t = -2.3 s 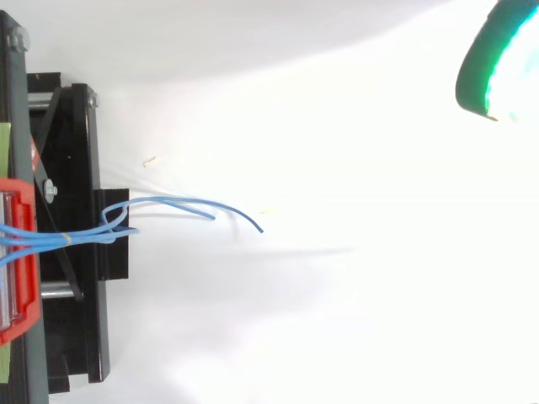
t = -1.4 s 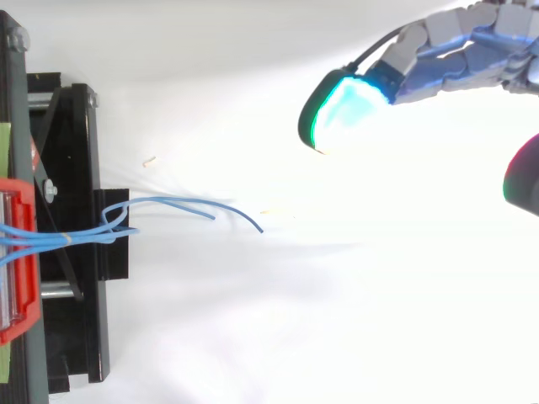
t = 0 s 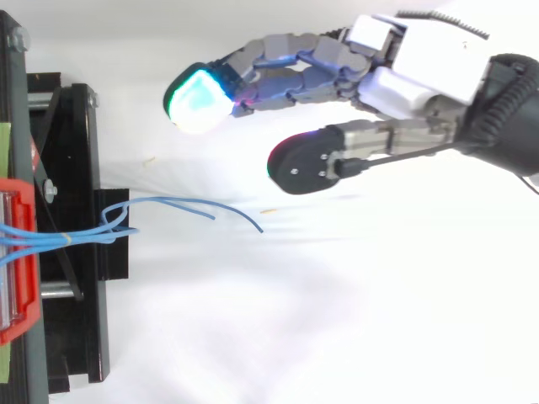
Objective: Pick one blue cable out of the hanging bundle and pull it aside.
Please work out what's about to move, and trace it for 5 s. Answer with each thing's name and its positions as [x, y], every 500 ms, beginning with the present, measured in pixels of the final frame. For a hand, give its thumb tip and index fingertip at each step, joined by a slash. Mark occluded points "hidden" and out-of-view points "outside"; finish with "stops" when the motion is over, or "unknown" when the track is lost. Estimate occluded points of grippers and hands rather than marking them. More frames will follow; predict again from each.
blue cable: [108, 215] [108, 215] [108, 215] [108, 215] [108, 215] [107, 233] [107, 256] [106, 279] [114, 278] [121, 274] [126, 267]
blue cable: [128, 214] [128, 214] [128, 214] [128, 214] [128, 214] [122, 234] [115, 259] [108, 284] [116, 281] [125, 277] [135, 268]
blue cable: [83, 238] [83, 238] [83, 238] [83, 238] [83, 238] [83, 250] [83, 265] [83, 279] [85, 279] [87, 278] [89, 272]
small yellow tie: [67, 239] [67, 239] [67, 239] [67, 239] [67, 239] [67, 247] [66, 257] [66, 267] [68, 266] [70, 264] [73, 259]
robot hand with glowing fingertips: [269, 162]/[183, 128] [209, 176]/[141, 142] [188, 190]/[124, 155] [159, 217]/[97, 179] [137, 255]/[72, 206] [123, 282]/[70, 238] [111, 306]/[75, 271] [99, 330]/[79, 304] [100, 332]/[82, 315] [99, 332]/[84, 323] [92, 325]/[80, 317]

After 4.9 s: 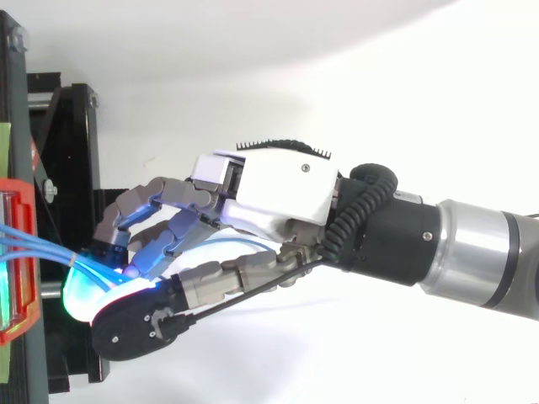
blue cable: [126, 268] [126, 257] [125, 235] [125, 203] [127, 180] [125, 170] [123, 163] [123, 164] [124, 168] [126, 171] [128, 174]
blue cable: [135, 268] [133, 259] [129, 239] [128, 211] [127, 190] [120, 183] [114, 178] [116, 182] [116, 189] [118, 192] [118, 196]
blue cable: [89, 273] [91, 262] [93, 241] [95, 212] [102, 193] [108, 187] [106, 185] [107, 191] [109, 199] [112, 210] [116, 211]
small yellow tie: [72, 259] [74, 251] [70, 233] [66, 210] [65, 194] [62, 185] [67, 192] [75, 194] hidden [102, 223] [105, 222]
robot hand with glowing fingertips: [93, 325]/[81, 316] [86, 312]/[78, 306] [75, 286]/[70, 282] [71, 254]/[62, 251] [73, 216]/[68, 228] [70, 192]/[72, 216] [104, 229]/[83, 211] [99, 205]/[89, 210] [101, 213]/[95, 214] [128, 240]/[104, 217] [118, 218]/[109, 219]

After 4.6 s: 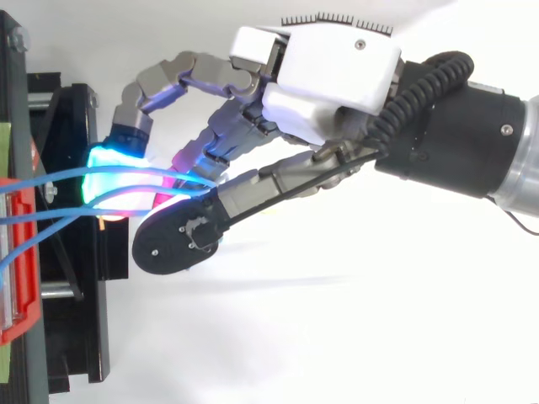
blue cable: [126, 172] [128, 175] [128, 172] [130, 172] [133, 173] [135, 174] [136, 174] [136, 175] [143, 177] [151, 180] [155, 180]
blue cable: [118, 193] [118, 197] [118, 197] [122, 201] [125, 205] [128, 210] [129, 215] [130, 221] [137, 227] [141, 225] [143, 220]
blue cable: [113, 212] [116, 211] [118, 212] [122, 215] [127, 218] [131, 221] [131, 223] [132, 226] [138, 230] [136, 231] [131, 229]
small yellow tie: [102, 223] [105, 221] [104, 221] [104, 225] [105, 229] [105, 232] [106, 232] [107, 232] [111, 236] [115, 233] [115, 227]
robot hand with glowing fingertips: [135, 246]/[106, 217] [114, 211]/[110, 219] [115, 207]/[111, 213] [120, 206]/[116, 213] [126, 205]/[120, 212] [131, 204]/[124, 212] [132, 199]/[128, 213] [133, 194]/[131, 215] [135, 200]/[141, 216] [149, 205]/[155, 216] [161, 202]/[166, 214]

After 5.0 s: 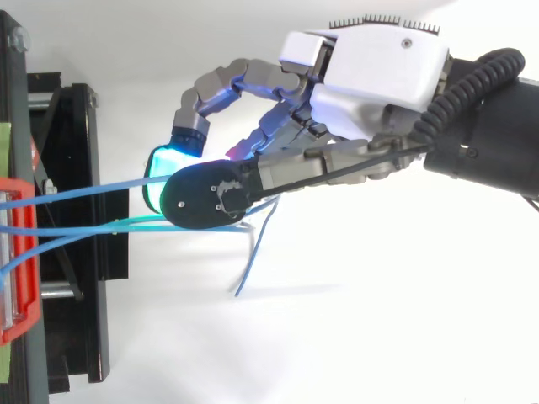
blue cable: [155, 180] [160, 195] [165, 201] [161, 204] [158, 208] [156, 210] stops
blue cable: [143, 220] [152, 236] [135, 231] [118, 222] [118, 208] [122, 203] stops
blue cable: [131, 229] [97, 244] [111, 251] [97, 250] [88, 247] stops
small yellow tie: [115, 227] [106, 252] [107, 241] [80, 219] [64, 212] stops
robot hand with glowing fingertips: [161, 202]/[166, 214] [186, 215]/[185, 227] [252, 212]/[231, 221] [249, 217]/[226, 226] [246, 219]/[227, 231] [243, 218]/[231, 236] [242, 220]/[234, 238] [243, 225]/[236, 240] stops

